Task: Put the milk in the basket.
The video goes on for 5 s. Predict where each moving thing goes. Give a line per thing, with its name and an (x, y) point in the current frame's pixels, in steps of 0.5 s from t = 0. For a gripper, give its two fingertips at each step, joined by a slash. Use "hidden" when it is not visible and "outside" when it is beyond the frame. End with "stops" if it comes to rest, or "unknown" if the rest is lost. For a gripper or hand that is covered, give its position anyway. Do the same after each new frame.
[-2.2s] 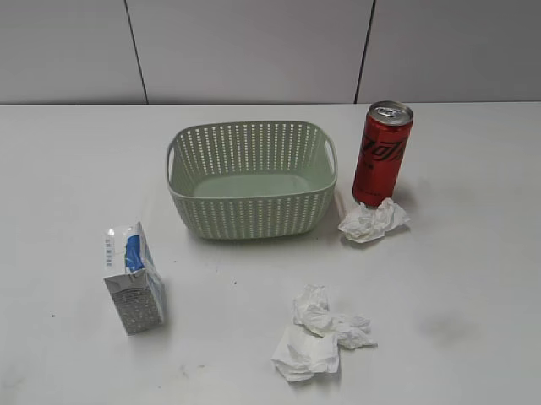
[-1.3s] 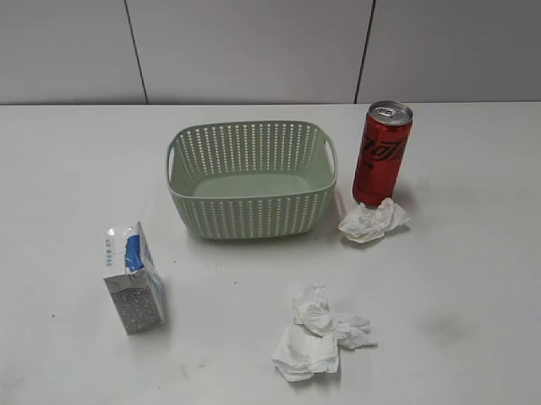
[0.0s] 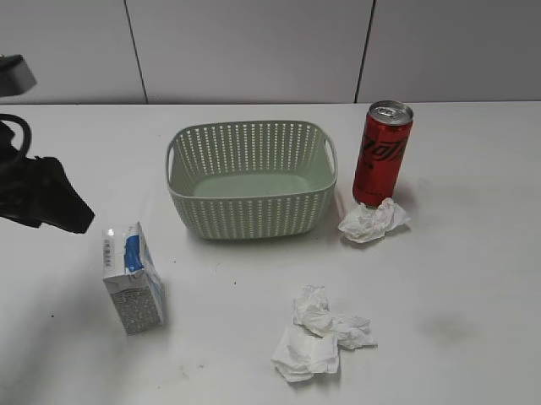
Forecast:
blue and white milk carton: (134, 278) (139, 273) (144, 269) stops
robot's left gripper: (45, 219)/(82, 227) (83, 233)/(108, 239) (93, 244)/(93, 244) (43, 183)/(46, 184) outside outside stops

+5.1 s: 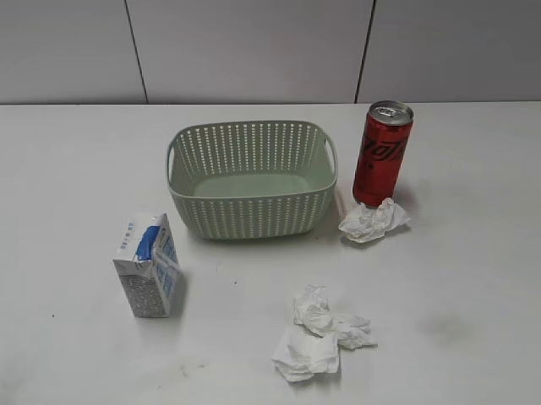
blue and white milk carton: (147, 266) (147, 266) (147, 266) (147, 266) (144, 267) (145, 202) (175, 108) (226, 151) (224, 172) stops
robot's left gripper: outside outside outside/(38, 189) (102, 240)/(151, 259) (131, 254)/(169, 266) (114, 205)/(136, 217) (154, 16)/(180, 25) (217, 130)/(236, 138) (212, 149)/(244, 164) (183, 53)/(231, 69) (9, 28)/(56, 37)

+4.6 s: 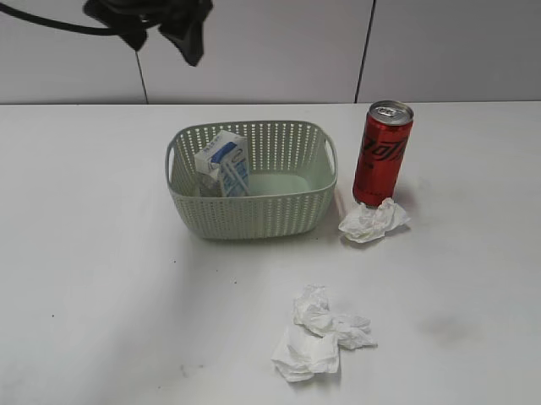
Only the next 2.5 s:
robot's left gripper: (145, 44)/(193, 60) outside/(9, 40) outside outside stops

